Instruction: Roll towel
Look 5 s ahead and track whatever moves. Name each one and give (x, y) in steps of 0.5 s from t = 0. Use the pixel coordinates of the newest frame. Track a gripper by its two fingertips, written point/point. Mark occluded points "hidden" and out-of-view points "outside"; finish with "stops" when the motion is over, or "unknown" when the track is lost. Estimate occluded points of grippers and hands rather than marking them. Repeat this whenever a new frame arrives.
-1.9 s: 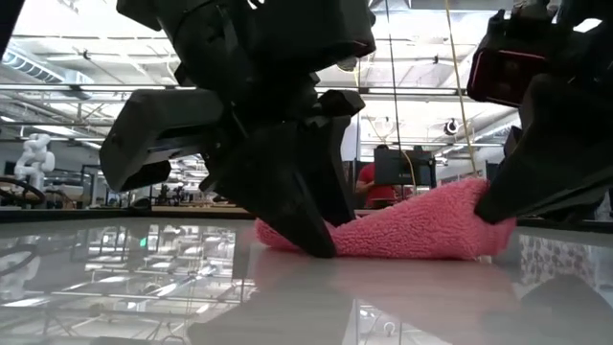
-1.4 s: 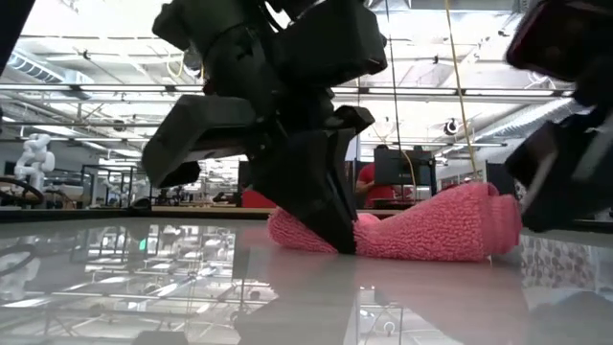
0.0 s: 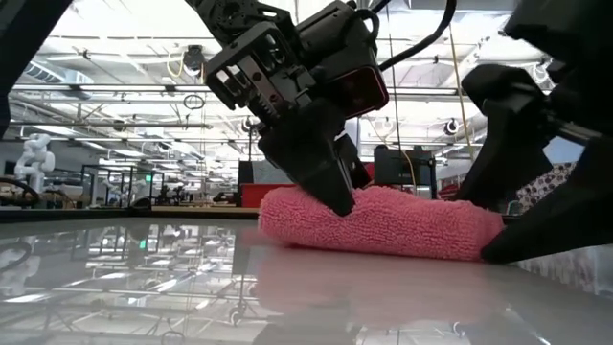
pink towel: (379, 223) (383, 223) (386, 223) (384, 221) (380, 217) (373, 220) (366, 223) (336, 220) (306, 217) (283, 213) (285, 211)
robot's left gripper: (347, 210)/(346, 209) (329, 226)/(322, 221) (328, 149)/(293, 152) (306, 170)/(259, 194) (307, 202)/(265, 237) (313, 219)/(293, 235) (242, 258)/(241, 258) (203, 225)/(202, 226) (198, 234)/(198, 234) (198, 226)/(196, 226) (203, 209)/(201, 209)
robot's right gripper: (470, 265)/(442, 228) (448, 258)/(447, 257) (471, 247)/(471, 247) (462, 233)/(462, 233) (456, 226)/(455, 226) (464, 227)/(464, 227) (458, 237)/(457, 237) (351, 203)/(351, 203) (317, 211)/(317, 211) (345, 208)/(345, 209) (360, 217)/(360, 217)

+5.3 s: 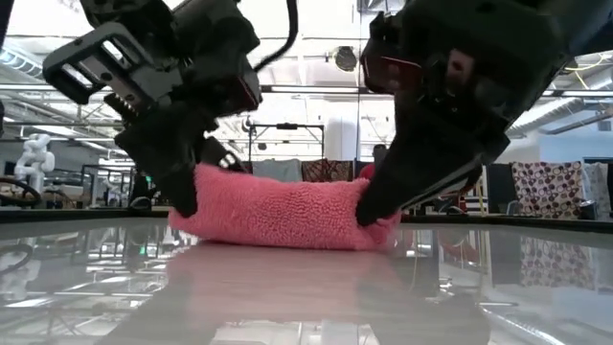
pink towel: (284, 212) (297, 223) (301, 221) (306, 220) (307, 218) (305, 218) (286, 220) (288, 220) (286, 220) (290, 222) (291, 224)
robot's left gripper: (196, 213)/(194, 212) (203, 245)/(202, 244) (202, 246)/(200, 244) (214, 238)/(213, 236) (225, 231)/(224, 230) (224, 226)/(223, 224) (218, 227)/(215, 223) (223, 218)/(193, 216) (227, 143)/(189, 167) (238, 196)/(198, 240) (241, 212)/(206, 249)
robot's right gripper: (358, 215)/(359, 217) (387, 228)/(396, 238) (473, 227)/(447, 210) (436, 198)/(407, 158) (416, 205)/(390, 166) (385, 234)/(369, 201) (368, 253)/(367, 248) (363, 243)/(363, 243) (356, 235)/(356, 235) (350, 231)/(350, 231) (348, 229)/(348, 230)

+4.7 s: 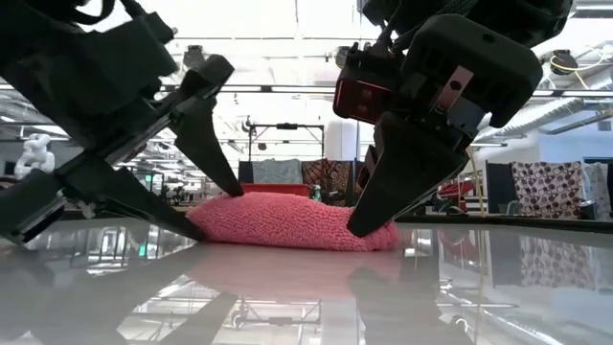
pink towel: (291, 222) (291, 225) (299, 222) (306, 222) (307, 225) (303, 226) (310, 225) (303, 226) stops
robot's left gripper: (242, 195)/(207, 237) (229, 225)/(205, 249) (204, 249)/(203, 250) (204, 270)/(204, 270) (207, 262)/(207, 262) (193, 271)/(193, 271) (187, 277)/(187, 278) (180, 280)/(179, 280) (180, 280)/(179, 280) (180, 279)/(178, 279) (185, 275)/(183, 275)
robot's right gripper: (349, 230)/(349, 230) (347, 229)/(347, 229) (346, 172)/(338, 183) (399, 190)/(369, 163) (390, 232)/(368, 194) (366, 254)/(363, 250) (377, 223)/(377, 224) (361, 223)/(362, 224) (356, 104)/(347, 141) (458, 182)/(408, 161) (436, 240)/(402, 210)

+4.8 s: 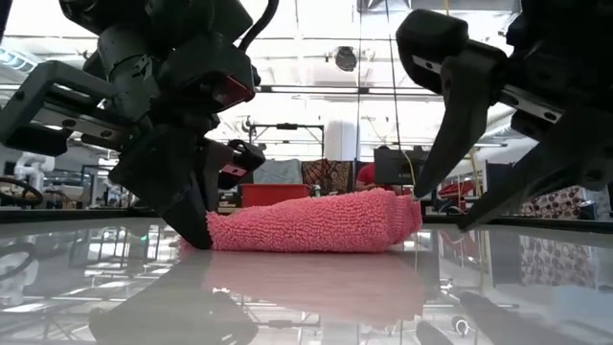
pink towel: (306, 223) (302, 223) (284, 223) (272, 221) (261, 223) (262, 222) (268, 213) (269, 204) (286, 218) (291, 219) (291, 218)
robot's left gripper: (182, 277)/(179, 277) (183, 274)/(180, 274) (177, 273)/(175, 273) (170, 273)/(167, 273) (169, 273)/(166, 273) (152, 264)/(149, 264) (165, 223)/(162, 223) (179, 186)/(177, 184) (185, 237)/(183, 236) (191, 242)/(190, 241) (191, 241)/(190, 240)
robot's right gripper: (453, 221)/(417, 194) (411, 243)/(379, 212) (377, 232)/(353, 207) (354, 225)/(333, 201) (335, 225)/(333, 222) (351, 216)/(351, 216) (360, 189)/(360, 189) (365, 188)/(365, 188) (377, 191)/(377, 191) (429, 176)/(403, 191) (447, 173)/(395, 168)

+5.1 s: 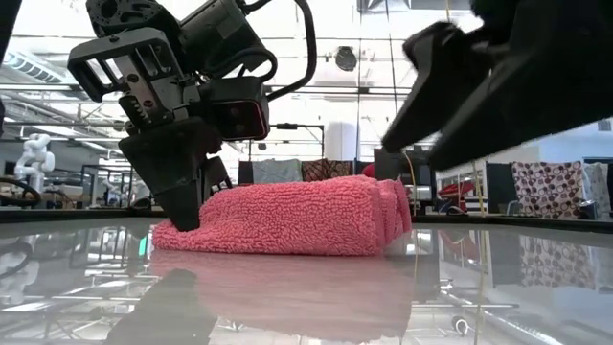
pink towel: (291, 218) (286, 217) (281, 217) (294, 213) (305, 209) (317, 218) (363, 228) (416, 225) (416, 223) (343, 219) (310, 216)
robot's left gripper: (191, 241)/(190, 240) (189, 239)/(188, 238) (189, 237)/(187, 235) (218, 196)/(217, 195) (204, 184)/(198, 186) (196, 184)/(181, 183) (193, 237)/(187, 235) (276, 162)/(226, 149) (346, 233)/(308, 234) (285, 256)/(264, 259) (268, 234)/(251, 236)
robot's right gripper: (428, 160)/(387, 149) (378, 219)/(359, 183) (359, 260)/(353, 240) (380, 270)/(379, 269) (393, 288)/(393, 288) (441, 309)/(440, 308) (506, 337)/(505, 336) outside (580, 278)/(578, 278) (430, 250)/(426, 248) (382, 240)/(375, 235)

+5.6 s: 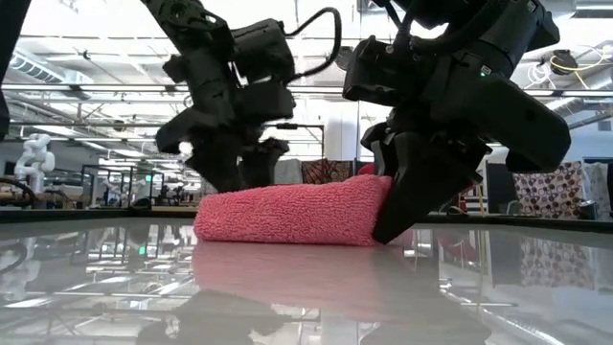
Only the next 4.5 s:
pink towel: (301, 214) (299, 213) (293, 211) (298, 212) (304, 213) (310, 214) (306, 213) (303, 212) (286, 216) (276, 219)
robot's left gripper: (271, 211)/(244, 214) (249, 139)/(209, 138) (241, 156)/(199, 168) (263, 218)/(229, 246) (244, 247)/(242, 248) (252, 237)/(250, 237) (257, 228)/(255, 227) (260, 208)/(259, 207) (251, 207)/(250, 205) (249, 219)/(225, 209)
robot's right gripper: (377, 237)/(371, 233) (374, 235)/(368, 231) (368, 231)/(362, 227) (357, 223)/(352, 221) (398, 213)/(383, 208) (411, 150)/(378, 130) (368, 202)/(341, 153) (380, 241)/(355, 195) (350, 262)/(344, 243) (346, 276)/(345, 274)

